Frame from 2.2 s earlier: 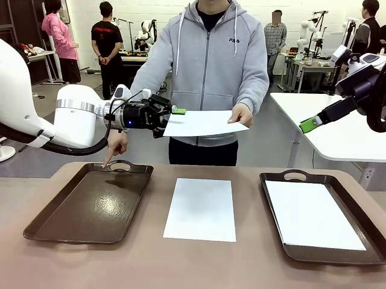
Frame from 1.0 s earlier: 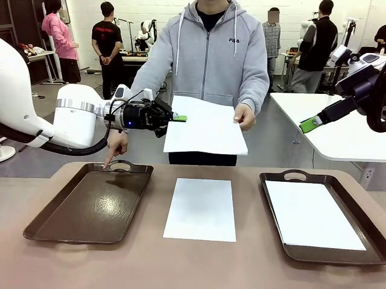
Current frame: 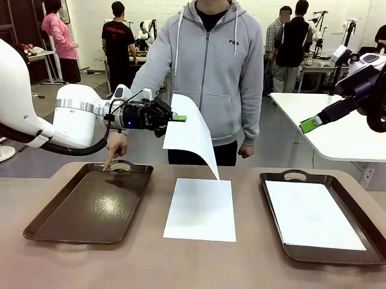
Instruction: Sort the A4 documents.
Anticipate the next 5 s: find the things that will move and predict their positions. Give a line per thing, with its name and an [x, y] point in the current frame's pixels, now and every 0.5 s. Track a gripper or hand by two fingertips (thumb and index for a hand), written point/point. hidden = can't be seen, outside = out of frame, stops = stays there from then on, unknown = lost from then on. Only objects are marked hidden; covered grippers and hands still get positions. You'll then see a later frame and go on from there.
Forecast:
white A4 sheet: [194, 132] [187, 138] [172, 148] [148, 165] [127, 184] [115, 192] [111, 191] [103, 195] stops
hand on the left: [117, 154]/[103, 170] [117, 153]/[103, 169] [116, 152]/[103, 167] [116, 151]/[103, 166] [116, 150]/[103, 165] [117, 149]/[104, 164] stops
hand on the right: [239, 153]/[243, 157] [238, 157]/[242, 162] [237, 160]/[241, 165] stops
robot's left gripper: [186, 120]/[186, 121] [186, 121]/[186, 122] [167, 132]/[167, 133] [145, 146]/[144, 146] [123, 161]/[123, 161] [104, 182]/[104, 182] [98, 180]/[98, 180] [86, 187]/[86, 187] [88, 184]/[88, 184] [90, 188]/[90, 188] [91, 191]/[89, 191]

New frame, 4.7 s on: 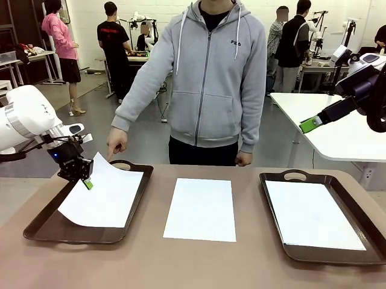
hand on the left: [118, 149]/[107, 163] [118, 149]/[106, 164] [117, 149]/[105, 165] [125, 149]/[116, 163] [164, 152]/[161, 156] [168, 158]/[164, 161] stops
robot's left gripper: [90, 188]/[90, 188] [91, 191]/[88, 192] [93, 188]/[79, 191] [94, 184]/[74, 188] [92, 179]/[71, 183] [92, 177]/[70, 181] [92, 178]/[70, 183] [92, 178]/[70, 183] [80, 169]/[57, 171] [61, 159]/[35, 158] [69, 139]/[49, 135]

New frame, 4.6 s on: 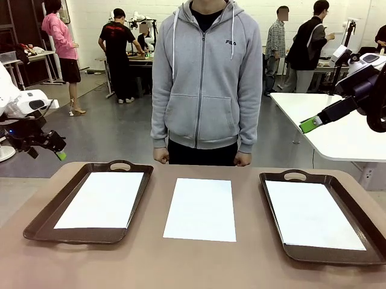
white A4 sheet: [202, 209] [202, 209] [202, 209] [202, 209] [202, 209] [202, 209] [202, 209] [203, 208] [204, 162] [210, 150] [211, 141]
hand on the left: [167, 160]/[163, 163] [168, 160]/[165, 163] [169, 160]/[166, 164] [171, 156]/[168, 161] [175, 166]/[167, 170] [179, 178]/[166, 182] [184, 183]/[170, 186] [183, 181]/[177, 183] [179, 145]/[174, 148] [184, 139]/[178, 142] [183, 134]/[177, 137]
hand on the right: [235, 161]/[239, 166] [234, 162]/[238, 166] [233, 162]/[237, 166] [231, 161]/[235, 165] [230, 166]/[235, 173] [228, 173]/[236, 183] [227, 177]/[235, 187] [229, 178]/[235, 188] [226, 162]/[233, 168] [232, 149]/[240, 153] [234, 139]/[241, 143]
robot's left gripper: [63, 157]/[39, 156] [70, 134]/[50, 130] [84, 111]/[68, 110] [82, 122]/[71, 115] stops

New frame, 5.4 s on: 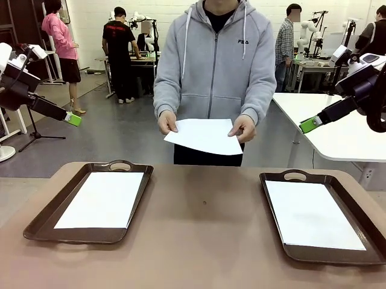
white A4 sheet: [205, 135] [204, 120] [195, 122] [196, 131] [195, 130] [197, 131] [200, 135] [201, 135] stops
hand on the left: [177, 131]/[171, 134] [174, 125]/[182, 129] [167, 125]/[173, 131] [170, 129]/[163, 132] [170, 128]/[162, 130] [170, 129]/[162, 132] [170, 134]/[163, 137] [171, 135]/[164, 138] stops
hand on the right: [229, 135]/[236, 139] [236, 110]/[243, 113] [300, 113]/[308, 115] [291, 153]/[307, 173] [297, 154]/[313, 174] [297, 156]/[313, 176] [295, 156]/[312, 175] [296, 154]/[313, 173] [296, 154]/[312, 173] [297, 155]/[314, 174] [299, 157]/[316, 176]
robot's right gripper: [302, 130]/[302, 128] [302, 130]/[302, 128] [302, 130]/[302, 128] [302, 130]/[302, 128] [302, 130]/[302, 128] [302, 130]/[302, 128] [302, 130]/[302, 128] [297, 130]/[297, 127] [260, 130]/[257, 120] [247, 140]/[241, 123] [233, 141]/[230, 120]

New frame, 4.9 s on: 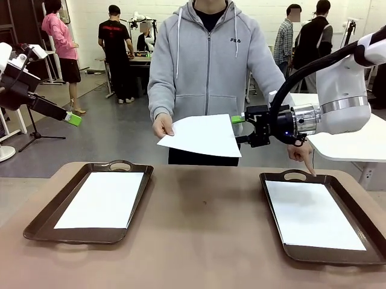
white A4 sheet: [203, 135] [203, 135] [201, 136] [199, 136] [198, 135] [197, 134] [200, 137] [211, 146] [219, 149] [251, 169] [276, 183]
hand on the left: [173, 135]/[165, 138] [174, 135]/[165, 139] [172, 135]/[164, 139] [171, 135]/[163, 138] [171, 133]/[163, 138] [170, 131]/[163, 136] [163, 141]/[161, 147] [163, 156]/[159, 161] [166, 159]/[163, 162] stops
robot's right gripper: [234, 140]/[231, 120] [226, 144]/[224, 122] [219, 140]/[220, 121] [216, 136]/[216, 128] [216, 131]/[216, 130] [216, 131]/[216, 130] [216, 131]/[216, 130] [216, 131]/[216, 130] [218, 132]/[218, 131] [257, 145]/[257, 144] [286, 158]/[286, 158]

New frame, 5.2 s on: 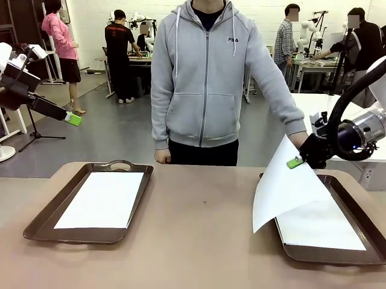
white A4 sheet: [284, 188] [289, 196] [294, 202] [297, 203] [303, 205] [306, 207] [309, 209] [311, 210] stops
hand on the right: [297, 153]/[314, 171] [299, 152]/[316, 170] [301, 151]/[318, 169] [302, 150]/[319, 167] [302, 148]/[320, 166] [303, 148]/[321, 164] stops
robot's right gripper: [289, 167]/[289, 167] [294, 184]/[294, 184] [305, 190]/[305, 190] [311, 196]/[311, 196] [323, 199]/[322, 199] [328, 201]/[328, 201] [328, 205]/[328, 205] [331, 207]/[329, 206] [336, 206]/[324, 201] [346, 205]/[326, 198] [349, 204]/[325, 195]

